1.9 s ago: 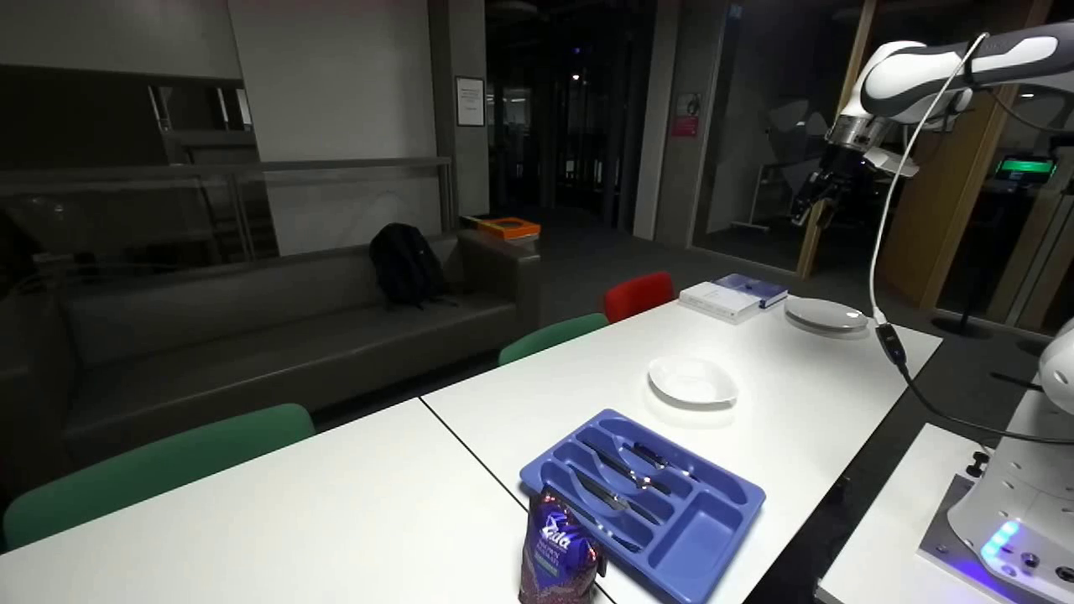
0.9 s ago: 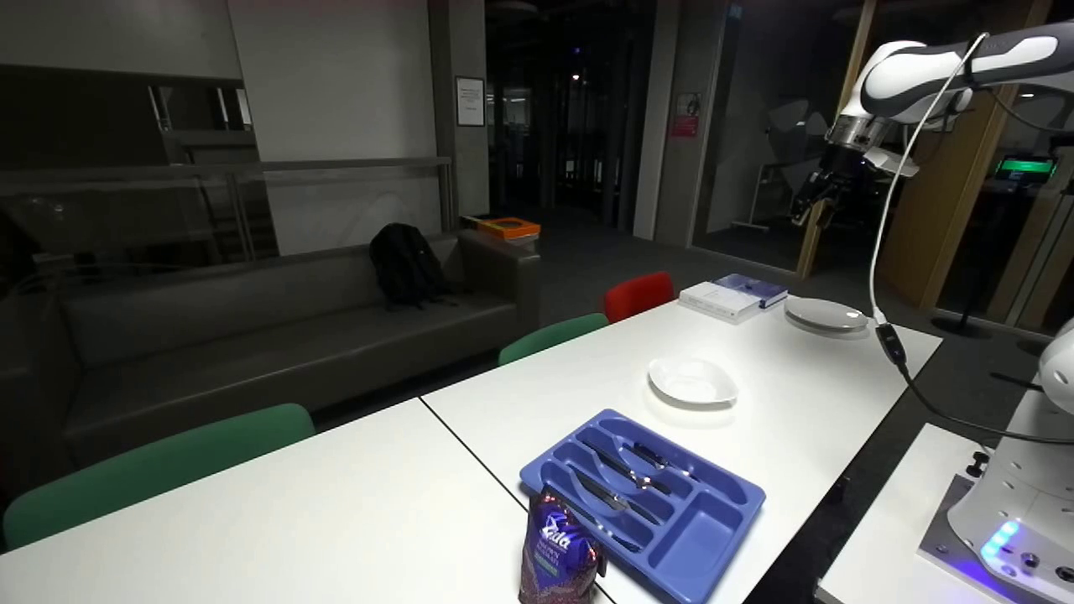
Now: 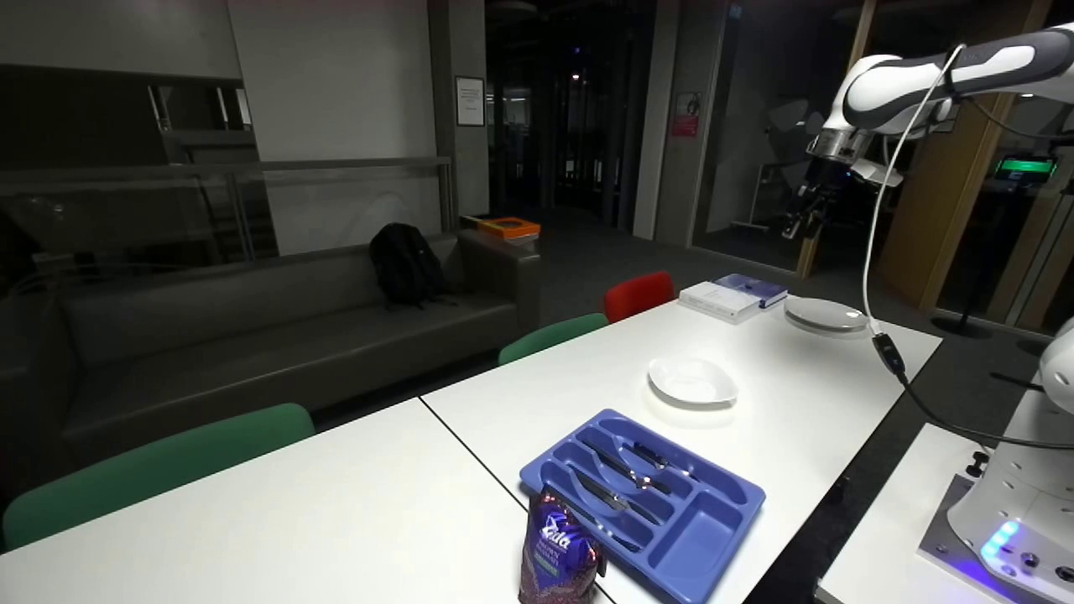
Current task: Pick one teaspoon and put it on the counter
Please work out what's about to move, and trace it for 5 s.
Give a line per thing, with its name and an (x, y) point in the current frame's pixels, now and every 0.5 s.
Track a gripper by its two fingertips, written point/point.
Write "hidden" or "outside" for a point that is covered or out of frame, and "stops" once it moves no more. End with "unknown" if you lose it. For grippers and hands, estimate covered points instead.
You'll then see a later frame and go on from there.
gripper: (808, 239)/(787, 238) (783, 253)/(769, 254) (781, 254)/(768, 255) (762, 266)/(748, 271) (711, 293)/(690, 300) (695, 304)/(673, 311) (691, 315)/(665, 322) (662, 368)/(635, 382) (651, 394)/(627, 412) (650, 394)/(626, 411) (653, 410)/(630, 429)

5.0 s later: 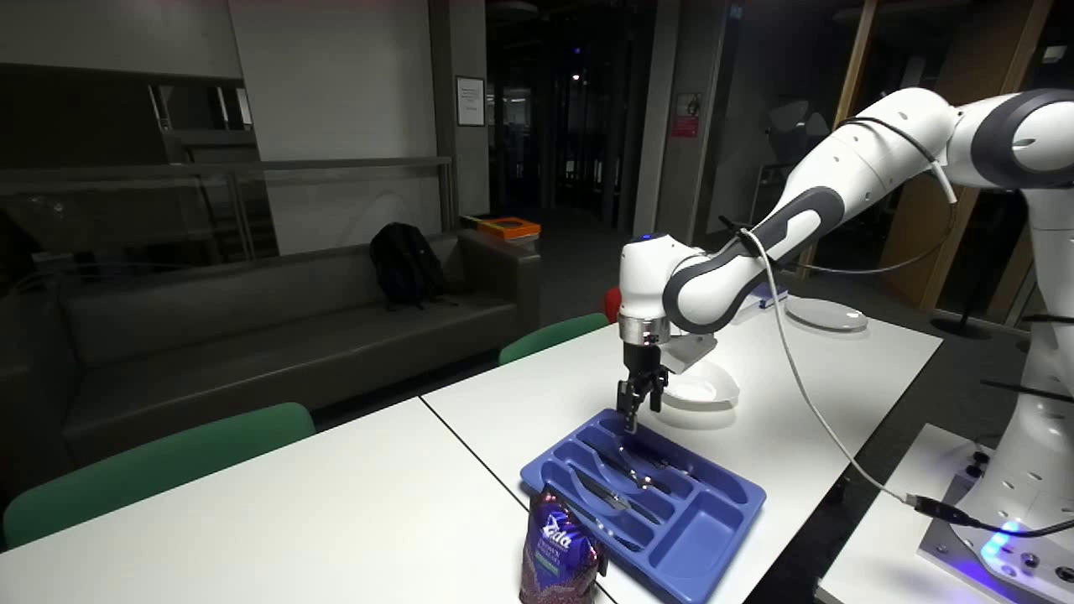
gripper: (653, 410)/(630, 429) (646, 418)/(624, 440) (641, 421)/(619, 443) (635, 432)/(614, 456) (638, 449)/(616, 475) (639, 451)/(613, 473) (639, 453)/(611, 475) (641, 451)/(612, 472) (641, 451)/(612, 472) (641, 451)/(612, 471) (632, 443)/(603, 462)

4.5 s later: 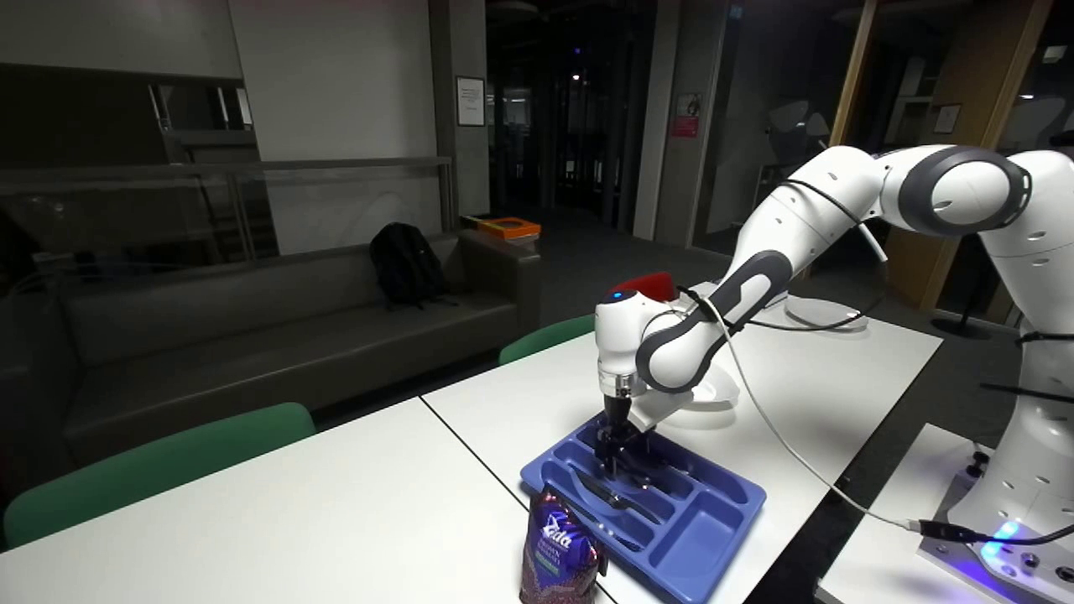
metal teaspoon: (626, 470) (624, 469) (623, 468) (623, 468) (622, 467) (620, 466) (620, 457) (629, 428) (655, 400) (658, 395) (658, 405)
gripper: (641, 451)/(612, 472) (632, 443)/(603, 462) (632, 444)/(602, 464) (633, 447)/(604, 467) (629, 455)/(608, 471) (621, 466)/(616, 470) (619, 460)/(616, 463) (627, 424)/(623, 427) (653, 395)/(648, 397) (661, 396)/(655, 396) (661, 408)/(655, 406)

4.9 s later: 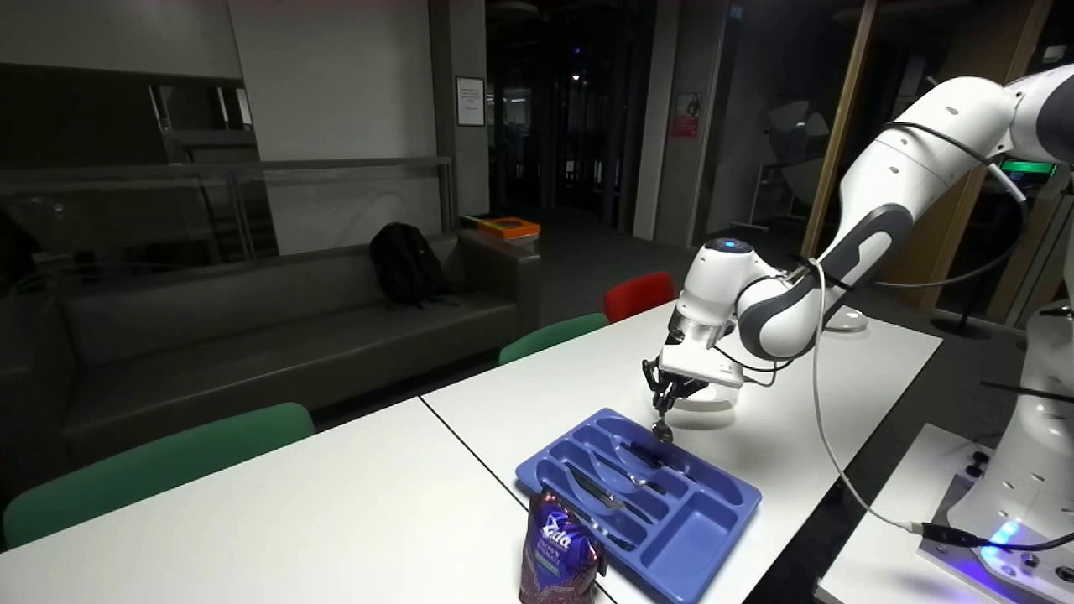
metal teaspoon: (658, 406) (662, 401) (666, 396) (686, 385) (705, 391) (711, 409) (718, 426) (722, 436) (725, 441) (726, 445) (728, 450)
gripper: (661, 408)/(655, 406) (661, 408)/(655, 407) (670, 399)/(664, 397) (690, 387)/(685, 384) (706, 395)/(701, 391) (713, 409)/(709, 404) (712, 432)/(708, 428) (719, 441)/(715, 437) (722, 447)/(718, 443) (728, 453)/(724, 449) (737, 459)/(719, 441)

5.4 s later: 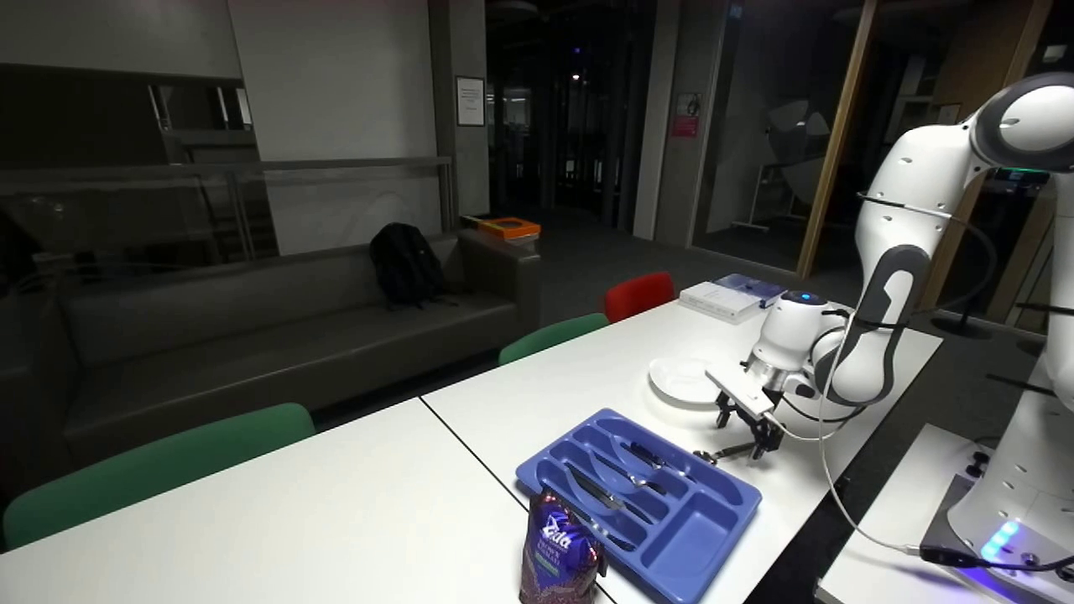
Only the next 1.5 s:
gripper: (748, 457)/(719, 428) (759, 417)/(728, 389) (753, 381)/(718, 353) (748, 370)/(708, 341)

